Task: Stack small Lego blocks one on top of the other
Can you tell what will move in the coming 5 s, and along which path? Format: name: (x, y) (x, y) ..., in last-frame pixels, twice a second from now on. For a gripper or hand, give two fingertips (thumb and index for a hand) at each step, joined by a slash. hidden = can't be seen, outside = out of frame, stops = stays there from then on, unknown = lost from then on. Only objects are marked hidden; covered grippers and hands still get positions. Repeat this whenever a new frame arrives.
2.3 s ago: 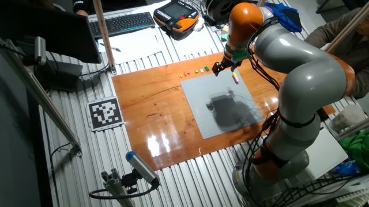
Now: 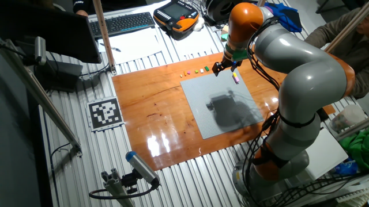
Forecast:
gripper: (216, 75)/(230, 71) (216, 75)/(230, 71) (216, 75)/(230, 71) (218, 76)/(228, 72) (221, 76)/(225, 74) (223, 75)/(223, 75) (223, 75)/(223, 75) (223, 74)/(223, 74) (221, 74)/(222, 74) (215, 71)/(217, 71) (211, 68)/(212, 67)

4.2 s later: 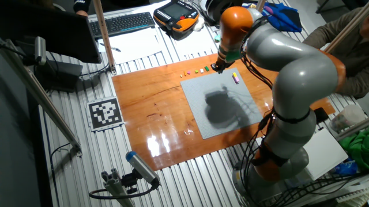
gripper: (218, 73)/(219, 72) (212, 71)/(216, 70) (211, 67)/(211, 67) (209, 67)/(212, 66) (205, 65)/(209, 63) (204, 66)/(208, 64) (204, 68)/(208, 66) stops

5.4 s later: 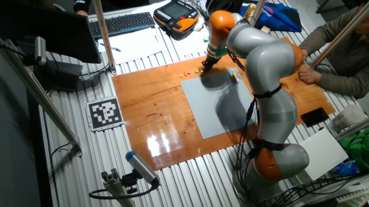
dark green Lego brick: (207, 68) (207, 68) (207, 68) (207, 68) (207, 68) (207, 68) (207, 68) (214, 67) (225, 68) (225, 68) (218, 67)
human hand on the right: (302, 70)/(299, 73) (302, 70)/(299, 73) (302, 70)/(299, 73) (302, 70)/(299, 73) (302, 70)/(299, 73) (302, 70)/(299, 73) (302, 70)/(299, 73) (295, 72)/(290, 75) (262, 83)/(254, 88) (250, 82)/(243, 87) (250, 81)/(243, 87)
gripper: (207, 69)/(209, 68) (212, 66)/(212, 66) (207, 66)/(211, 65) (205, 68)/(209, 67) (205, 69)/(209, 68) (205, 70)/(209, 68) (206, 70)/(208, 69) (210, 68)/(212, 67) (222, 68)/(225, 67) (223, 68)/(226, 68) (216, 67)/(218, 66)

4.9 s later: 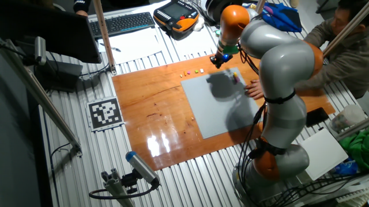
dark green Lego brick: (219, 67) (218, 67) (223, 69) (226, 72) (222, 77) (222, 77) (224, 78) (228, 81) (224, 82) (225, 83) (227, 84)
gray Lego baseplate: (221, 102) (213, 105) (211, 107) stops
yellow and pink Lego stack: (236, 77) (226, 79) (224, 80) (222, 81) (224, 81) (225, 81) (225, 81) (225, 82) (224, 83) (225, 84) (226, 85)
human hand on the right: (251, 81)/(244, 87) (244, 79)/(238, 86) (241, 80)/(234, 88) (238, 81)/(231, 89) (240, 81)/(233, 89) (241, 81)/(235, 89) (241, 81)/(234, 89) (241, 81)/(234, 89) (240, 81)/(233, 90) (240, 81)/(234, 91) (239, 82)/(235, 93)
gripper: (216, 67)/(218, 66) (216, 67)/(218, 66) (221, 67)/(224, 67) (223, 72)/(226, 72) (219, 78)/(221, 78) (220, 77)/(222, 77) (220, 77)/(222, 77) (226, 80)/(228, 80) (223, 81)/(225, 80) (223, 83)/(225, 82) (225, 83)/(228, 82)

